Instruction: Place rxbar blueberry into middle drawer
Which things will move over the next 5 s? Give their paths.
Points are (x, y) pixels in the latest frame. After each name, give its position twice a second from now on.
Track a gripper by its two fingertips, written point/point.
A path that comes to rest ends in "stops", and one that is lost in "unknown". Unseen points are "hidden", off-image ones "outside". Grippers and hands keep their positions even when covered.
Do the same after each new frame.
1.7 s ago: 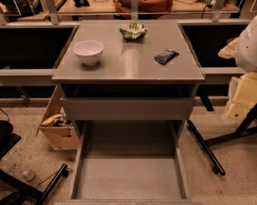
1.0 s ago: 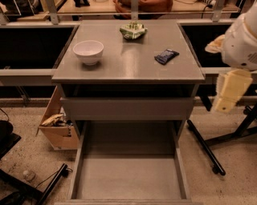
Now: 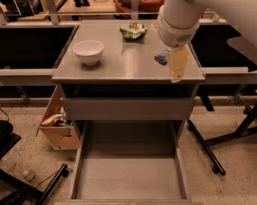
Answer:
robot gripper with yellow fingers: (151, 26)/(175, 81) (153, 26)/(177, 80) (153, 23)/(183, 70) (155, 20)/(190, 58) (159, 18)/(197, 47) (155, 26)/(193, 47) (151, 33)/(190, 47) (148, 40)/(186, 49) (147, 46)/(184, 52) (147, 50)/(182, 54) (150, 52)/(177, 55)

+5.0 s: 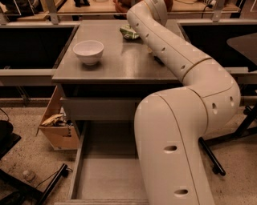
dark blue rxbar blueberry: (167, 56) (162, 54) (160, 53) (159, 49) hidden hidden hidden (208, 54) (209, 59) (209, 65) (202, 80)
robot gripper with yellow fingers: (150, 52)/(177, 55) (152, 52)/(167, 54) (152, 52)/(164, 53) (151, 47)/(162, 49) (141, 32)/(151, 36) (136, 22)/(146, 29) (163, 30)/(173, 42) (197, 44)/(206, 60) (209, 53)/(217, 71) (209, 57)/(216, 77) (202, 70)/(208, 90)

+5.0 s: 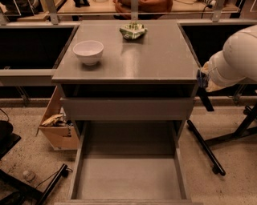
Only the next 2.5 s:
dark blue rxbar blueberry: (202, 80) (190, 113) (178, 136) (166, 153) (161, 160) (161, 157)
robot gripper with yellow fingers: (202, 70)/(208, 90) (190, 105)/(193, 124) (178, 128)/(180, 145) (166, 145)/(167, 160) (161, 151)/(162, 166) (161, 149)/(162, 164)

